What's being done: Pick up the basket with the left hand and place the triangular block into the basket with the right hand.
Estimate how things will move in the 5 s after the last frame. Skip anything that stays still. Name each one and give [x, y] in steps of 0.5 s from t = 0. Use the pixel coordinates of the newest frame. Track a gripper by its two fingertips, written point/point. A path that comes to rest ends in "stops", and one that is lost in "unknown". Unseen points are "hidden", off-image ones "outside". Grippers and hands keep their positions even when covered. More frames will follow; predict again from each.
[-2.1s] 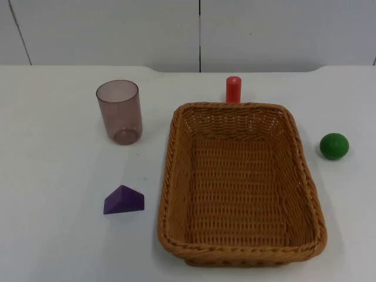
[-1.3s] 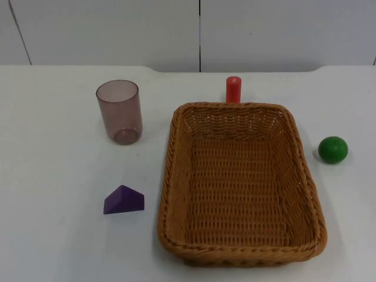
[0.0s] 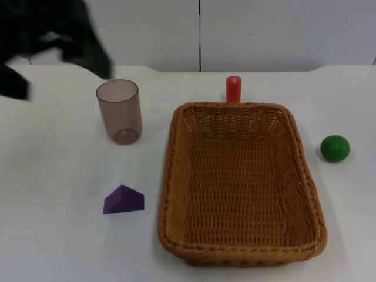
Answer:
brown wicker basket: [241, 185] [241, 185] [241, 185] [241, 185] [241, 185] [241, 185] [251, 189] [250, 125] [183, 67] [71, 39] [44, 41]
robot's left gripper: [44, 93]/[111, 77] [137, 155]/[195, 141] [163, 166]/[215, 156] [163, 182]/[214, 172] [173, 183]/[206, 176] [183, 194]/[216, 188] [196, 199]/[203, 197] [202, 165]/[209, 163] [125, 45]/[133, 41] outside outside
robot's right gripper: outside outside outside outside outside outside outside outside outside outside [254, 100]/[281, 68]

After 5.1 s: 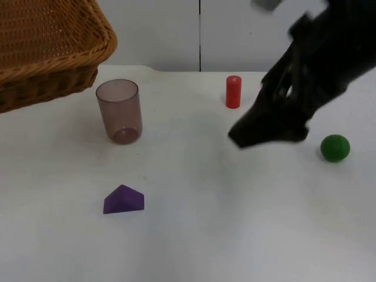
brown wicker basket: [38, 41] [38, 41] [38, 41] [38, 41] [38, 41] [38, 41] [38, 42] [49, 44] [75, 50] [192, 69] [232, 79]
purple triangular block: [124, 200] [124, 200] [124, 200] [124, 200] [124, 200] [133, 194] [144, 186] [188, 137] [282, 25] hidden hidden
robot's left gripper: outside outside outside outside outside outside outside outside [6, 52]/[14, 47] [127, 73]/[135, 69] [161, 93]/[169, 88]
robot's right gripper: [240, 139]/[260, 103] [185, 155]/[200, 120] [137, 196]/[148, 157] [118, 212]/[128, 171] [123, 225]/[132, 183] [121, 211]/[125, 197] [124, 197]/[130, 184] [202, 163]/[208, 154] [284, 25]/[299, 20] outside [242, 0]/outside

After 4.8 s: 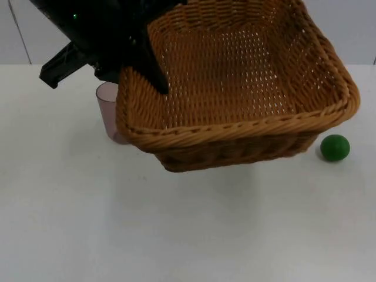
brown wicker basket: [232, 78] [232, 79] [230, 80] [228, 84] [227, 87] [232, 137] [241, 181] [248, 190] [248, 197] stops
purple triangular block: hidden [224, 48] [227, 74] [224, 79] [222, 85] [227, 133] [238, 177] [246, 187] [248, 194] stops
robot's left gripper: [160, 91]/[168, 86] [160, 93]/[168, 89] [159, 94]/[166, 90] [156, 96]/[164, 92] [153, 98]/[161, 94] [161, 156]/[168, 153] [179, 195]/[186, 192] [192, 194]/[199, 192] [192, 205]/[199, 203] stops
robot's right gripper: outside [226, 44]/[240, 35] [214, 54]/[250, 31] outside outside outside outside outside outside stops

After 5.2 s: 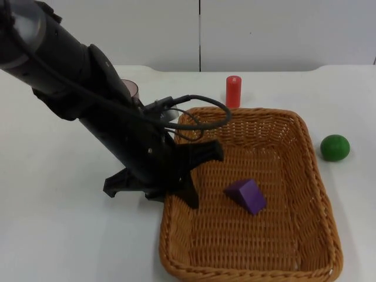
robot's left gripper: [192, 208]/[199, 206] [172, 206]/[225, 190] [96, 111]/[156, 112] outside outside outside outside outside outside outside outside

